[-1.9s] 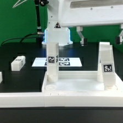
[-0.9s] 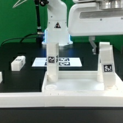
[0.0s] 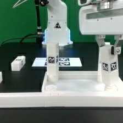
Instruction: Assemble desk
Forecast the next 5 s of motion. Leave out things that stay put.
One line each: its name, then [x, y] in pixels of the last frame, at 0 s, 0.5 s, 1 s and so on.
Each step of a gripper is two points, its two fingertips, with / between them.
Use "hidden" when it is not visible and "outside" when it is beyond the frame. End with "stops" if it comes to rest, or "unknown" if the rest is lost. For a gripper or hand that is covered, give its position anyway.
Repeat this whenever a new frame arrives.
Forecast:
white desk leg with tags: [110, 67] [112, 67] [114, 67] [115, 67] [115, 67] [114, 67] stops
gripper: [105, 53]/[114, 54] [119, 53]/outside [114, 51]/outside [109, 52]/outside [106, 53]/outside [112, 53]/outside [110, 53]/[117, 55] [109, 54]/[111, 55] [105, 54]/[122, 57] [102, 54]/outside [103, 54]/outside

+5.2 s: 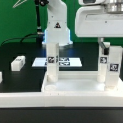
gripper: [107, 54]/outside [109, 54]/[119, 56] [111, 55]/[114, 57] [105, 55]/outside [100, 56]/outside [103, 57]/[122, 58] [109, 57]/[119, 58] [113, 57]/[115, 60] [110, 57]/outside [106, 58]/outside [102, 59]/outside

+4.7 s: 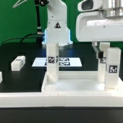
gripper: [103, 58]/outside [105, 59]/[122, 59] [107, 58]/[117, 60] [111, 58]/[113, 61] [108, 59]/outside [106, 59]/outside [103, 60]/outside [107, 60]/[118, 61] [108, 60]/[111, 62] [108, 59]/[116, 63] [103, 60]/[122, 63]

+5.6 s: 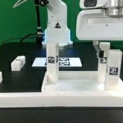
white desk leg with tags: [113, 70] [114, 70] [114, 70] [113, 71] [112, 71] [112, 71] [112, 71] [112, 71] [110, 71] [108, 70] [107, 70]
white desk top: [80, 83] [80, 83] [80, 83] [80, 83] [80, 83] [80, 83] [80, 83] [79, 82] [78, 81] [77, 82] [76, 82]
gripper: [104, 57]/outside [109, 58]/[120, 59] [112, 58]/[116, 60] [114, 58]/[116, 61] [112, 58]/outside [104, 59]/outside [108, 60]/outside [113, 58]/[119, 61] [113, 59]/[113, 63] [112, 58]/[112, 63] [113, 44]/[113, 48]

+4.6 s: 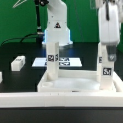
gripper: [114, 53]/[113, 58] [113, 44]/[113, 48] [103, 41]/[105, 43] [71, 31]/[80, 30] [62, 33]/[79, 30] [12, 37]/[32, 34] [12, 41]/[32, 38] [8, 56]/[26, 55] [7, 57]/[24, 56] [5, 63]/[21, 63] [7, 64]/[22, 64]

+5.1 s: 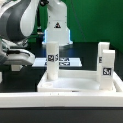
white desk leg with tags: [18, 63] [18, 64] [18, 64] [20, 46] [18, 42] [15, 31] [16, 33] [25, 35] [34, 39] [42, 44] [48, 48]
gripper: [8, 64]/[23, 65] [11, 65]/[19, 65] [12, 64]/[18, 65] [12, 49]/[19, 49] [12, 43]/[20, 43] [8, 22]/[18, 22] [7, 23]/[18, 23] [26, 19]/[37, 20] [26, 25]/[37, 25] [42, 33]/[53, 32] [38, 35]/[49, 35]

